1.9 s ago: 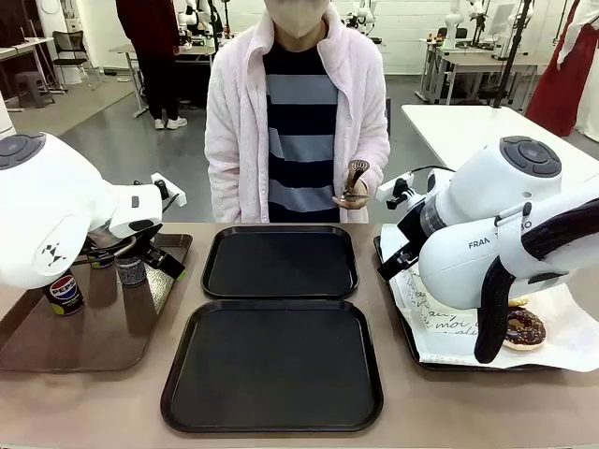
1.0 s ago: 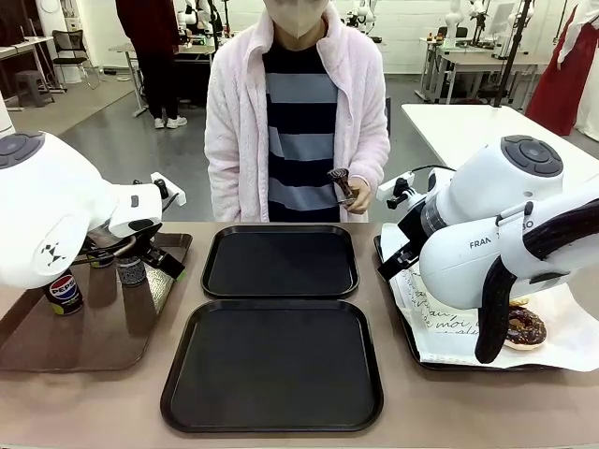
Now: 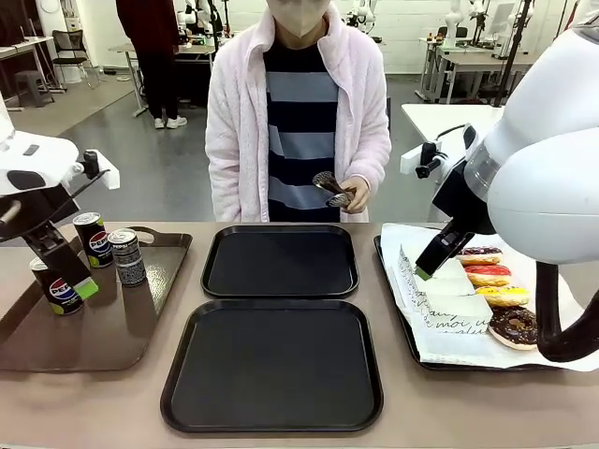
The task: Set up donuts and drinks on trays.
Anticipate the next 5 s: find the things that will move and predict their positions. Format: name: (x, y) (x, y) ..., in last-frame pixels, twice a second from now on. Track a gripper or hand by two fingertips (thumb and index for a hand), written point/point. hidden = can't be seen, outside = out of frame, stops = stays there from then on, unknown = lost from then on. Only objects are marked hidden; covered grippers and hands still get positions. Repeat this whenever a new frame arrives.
dark purple glazed donut: (478, 257) (478, 257) (478, 257) (478, 257) (478, 257) (478, 257) (477, 256) (474, 231) (457, 194) (415, 184) (345, 191)
white paper box with script: (426, 258) (426, 258) (426, 258) (426, 258) (426, 258) (426, 258) (426, 258) (426, 258) (424, 257) (379, 247) (301, 230)
metal tongs: (339, 191) (341, 186) (341, 188) (342, 188) (384, 191) (464, 204) (506, 227) (489, 212) (449, 190) (417, 185) (374, 190)
hand on the left: outside outside outside outside outside outside outside (288, 216)/(284, 222) (370, 225)/(368, 232) (358, 230)/(361, 241) (282, 212)/(285, 229)
hand on the right: (342, 190)/(343, 209) (345, 187)/(343, 206) (348, 189)/(346, 207) (348, 188)/(347, 208) (387, 188)/(394, 207) (460, 195)/(478, 209) (500, 213)/(524, 223) (479, 205)/(498, 213) (437, 188)/(451, 198) (412, 184)/(421, 196) (380, 188)/(383, 201)
robot's left gripper: (88, 293)/(64, 264) (91, 274)/(66, 260) (23, 189)/(28, 219) outside outside outside outside outside outside (18, 230)/outside (49, 253)/(4, 248)
robot's right gripper: (454, 246)/(421, 274) (473, 254)/(439, 257) (552, 239)/(552, 198) outside outside stops

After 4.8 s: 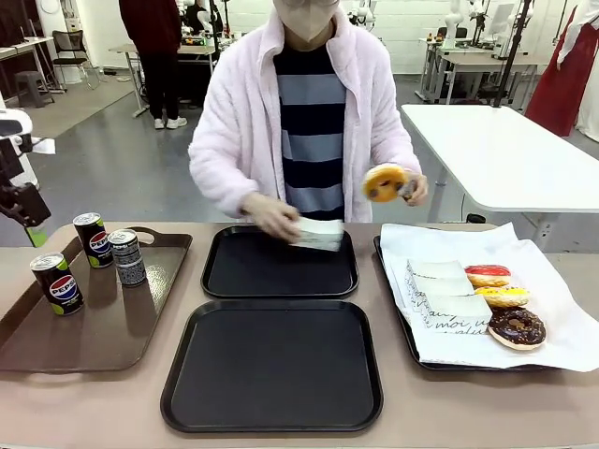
black Pepsi can: (57, 283) (57, 283) (57, 283) (57, 283) (57, 283) (57, 283) (28, 262) (11, 251) (17, 251) (75, 243) (174, 268)
dark purple glazed donut: (386, 182) (285, 205) (279, 221) (314, 335) (326, 375) stops
red glazed donut: (487, 276) (487, 276) (487, 276) (487, 276) (487, 276) (487, 276) (487, 276) (487, 276) (487, 276) (487, 276) (487, 256)
white paper box with script: (316, 234) (279, 225) (282, 234) (314, 351) (328, 385) stops
metal tongs: (401, 187) (333, 195) (326, 189) (350, 186) (357, 189) (328, 195) (322, 196) (339, 198) (425, 209) (510, 234) (507, 231)
hand on the left: (298, 216)/(299, 233) (258, 207)/(262, 224) (261, 217)/(263, 232) (290, 323)/(293, 349) (295, 340)/(285, 363) (247, 216)/(247, 223) (241, 213)/(241, 219) (243, 211)/(242, 218) (255, 212)/(254, 218) (261, 209)/(259, 215) (289, 211)/(289, 218)
hand on the right: (404, 184)/(408, 200) (343, 193)/(344, 202) (341, 187)/(343, 200) (352, 184)/(359, 203) (358, 186)/(364, 204) (330, 193)/(337, 212) (324, 194)/(332, 214) (341, 195)/(351, 213) (422, 200)/(439, 213) (501, 219)/(524, 230) (501, 221)/(521, 230)
robot's left gripper: (40, 245)/outside (61, 258)/(17, 253) (70, 268)/(27, 264) (75, 277)/(33, 273) (65, 283)/(51, 281) (58, 281)/(57, 281) (40, 256)/(11, 254) (18, 237)/outside (18, 242)/outside (84, 232)/(59, 220) (184, 268)/(165, 248)

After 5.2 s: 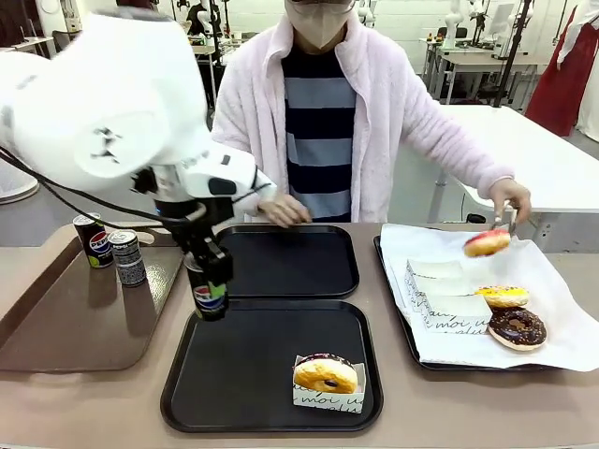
black Pepsi can: (207, 287) (230, 311) (231, 319) (232, 327) (232, 333) stops
red glazed donut: (487, 243) (476, 203) (413, 206) (349, 208) (299, 214) (315, 247) (324, 265) stops
white paper box with script: (436, 277) (436, 277) (387, 259) (339, 241) (300, 229) (315, 258) (324, 274) stops
metal tongs: (504, 222) (472, 196) (427, 196) (382, 196) (346, 195) (354, 189) (356, 188) (348, 191) (342, 189) (357, 190) (431, 216)
hand on the left: (307, 213)/(309, 221) (402, 253)/(416, 260) (358, 236)/(367, 245) (314, 220)/(318, 230) (278, 209)/(280, 221) (294, 240)/(299, 254) (281, 236)/(283, 246) (247, 204)/(245, 211) (243, 202)/(241, 208) (249, 199)/(247, 205) (262, 196)/(259, 203)
hand on the right: (498, 213)/(518, 221) (461, 190)/(478, 194) (424, 191)/(436, 195) (387, 191)/(394, 197) (358, 191)/(361, 200) (355, 186)/(358, 201) (346, 185)/(347, 201) (336, 187)/(335, 202) (328, 186)/(327, 202) (343, 187)/(344, 203) (415, 205)/(425, 218)
robot's left gripper: (213, 289)/(196, 269) (240, 317)/(224, 297) (243, 335)/(229, 313) (245, 344)/(224, 314) (247, 341)/(225, 307) (223, 320)/(196, 287) (144, 281)/(106, 254) (121, 272)/(79, 249) (124, 271)/(82, 250) (140, 224)/(94, 221) (151, 216)/(105, 215)

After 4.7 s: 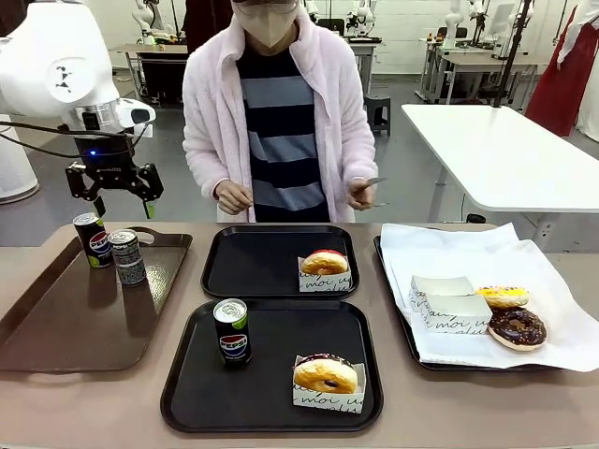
black Pepsi can: (127, 257) (127, 257) (127, 257) (127, 257) (127, 257) (127, 257) (127, 257) (129, 258) (113, 239) (102, 225) (107, 217)
yellow glazed donut: (502, 297) (502, 297) (501, 297) (495, 285) (464, 230) (430, 188) (362, 175) (289, 185) (283, 198) (294, 243) (313, 295)
white paper box with script: (443, 294) (443, 294) (443, 294) (441, 293) (437, 289) (407, 257) (302, 213) (285, 210) (284, 210) (296, 261) (313, 308)
metal tongs: (365, 191) (475, 232) (508, 267) (496, 254) (456, 216) (422, 189) (380, 181) (333, 183) (329, 187) (356, 184) (370, 183)
hand on the left: (252, 198)/(250, 205) (268, 195)/(265, 202) (271, 192)/(270, 198) (283, 195)/(282, 201) (359, 243)/(364, 248) (382, 241)/(389, 251) (289, 197)/(289, 212) (267, 190)/(272, 209) (266, 191)/(270, 210) (274, 238)/(279, 256) (291, 287)/(296, 308)
hand on the right: (351, 188)/(353, 204) (458, 217)/(473, 228) (495, 249)/(516, 254) (488, 244)/(503, 247) (444, 211)/(455, 218) (412, 188)/(418, 199) (382, 181)/(383, 195) (352, 185)/(358, 195) (349, 189)/(355, 199) (354, 185)/(357, 202) (357, 182)/(360, 201)
robot's left gripper: (149, 216)/(104, 215) (151, 216)/(106, 215) (150, 224)/(106, 223) (146, 239)/(104, 236) (145, 251)/(103, 250) (149, 254)/(106, 255) (131, 261)/(125, 261) (136, 257)/(120, 258) (126, 238)/(97, 237) (111, 217)/(80, 217) (114, 220)/(83, 219)

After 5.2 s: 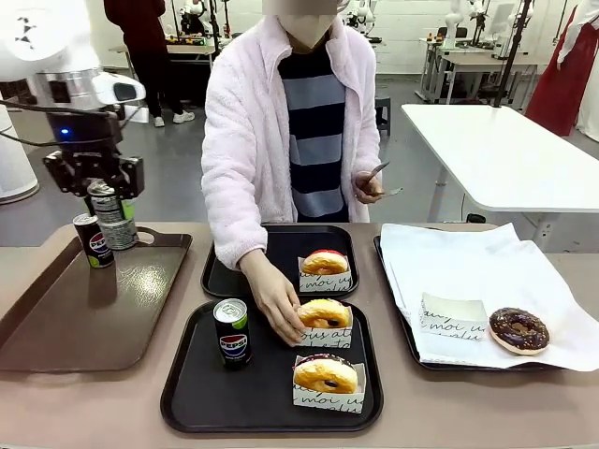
black Pepsi can: (113, 215) (159, 216) (196, 222) (217, 224) (207, 225) (140, 230) (121, 232) (158, 224) (193, 217) (221, 217) (229, 226)
chocolate sprinkle donut: (518, 331) (518, 331) (518, 331) (518, 331) (518, 331) (518, 331) (519, 332) (519, 333) (488, 308) (329, 177) (298, 187)
white paper box with script: (453, 317) (453, 317) (453, 317) (453, 317) (453, 317) (450, 309) (402, 270) (333, 231) (280, 202) (291, 212) (292, 209)
metal tongs: (373, 183) (352, 181) (329, 180) (330, 179) (356, 178) (389, 178) (419, 207) (464, 249) (478, 265) (368, 176) (345, 181)
hand on the left: (299, 307)/(305, 330) (252, 224)/(246, 229) (242, 199)/(238, 206) (255, 194)/(250, 202) (331, 217)/(329, 225) (421, 306)/(438, 308) (378, 264)/(390, 268) (313, 222)/(320, 232) (263, 189)/(267, 205) (270, 196)/(278, 212) (273, 197)/(279, 209)
hand on the right: (358, 181)/(361, 199) (345, 185)/(343, 201) (325, 184)/(322, 200) (325, 182)/(324, 198) (345, 179)/(344, 195) (369, 176)/(370, 192) (396, 198)/(402, 213) (436, 232)/(452, 245) (456, 246)/(475, 258) (390, 182)/(392, 195) (363, 185)/(370, 195)
robot's left gripper: (128, 217)/(97, 215) (173, 220)/(144, 214) (209, 228)/(182, 220) (230, 227)/(205, 220) (231, 232)/(207, 225) (142, 233)/(118, 224) (118, 243)/(94, 234) (155, 235)/(132, 228) (204, 219)/(180, 212) (232, 221)/(209, 216) (242, 230)/(219, 225)

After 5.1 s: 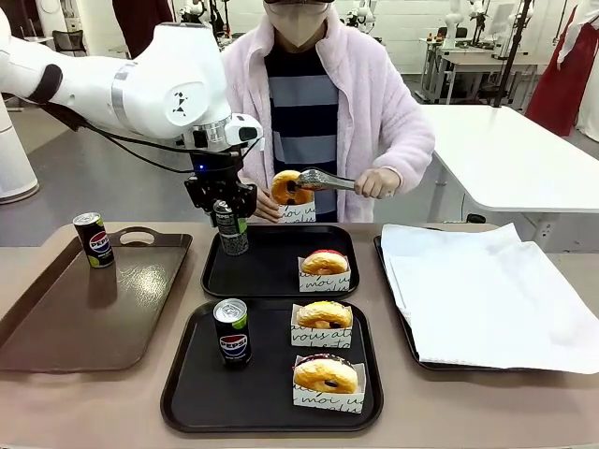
black Pepsi can: (231, 227) (179, 240) (149, 253) (173, 243) (216, 235) (239, 240) (243, 243) stops
chocolate sprinkle donut: (292, 189) (300, 207) (320, 239) stops
white paper box with script: (292, 209) (300, 218) (319, 246) stops
metal tongs: (341, 182) (358, 173) (379, 174) (365, 173) (354, 173) (353, 172) (358, 170) (364, 170) (362, 172) stops
hand on the left: (273, 197)/(279, 209) (280, 204)/(286, 218) (300, 235)/(305, 249) (264, 203)/(259, 210) (240, 188)/(235, 195) (236, 188)/(231, 195) outside outside outside outside outside
hand on the right: (358, 185)/(365, 195) (370, 183)/(370, 194) (370, 180)/(367, 195) (353, 181)/(349, 197) (341, 182)/(337, 198) (340, 181)/(337, 197) (344, 179)/(341, 196) (350, 179)/(346, 195) (348, 181)/(346, 198) stops
robot's left gripper: (241, 232)/(218, 226) (178, 244)/(156, 236) (158, 257)/(136, 247) (172, 251)/(151, 242) (230, 235)/(208, 228) (252, 245)/(231, 240) (258, 244)/(226, 236) (258, 241)/(223, 231) (218, 227)/(178, 215) (166, 257)/(125, 247) (168, 258)/(127, 247)

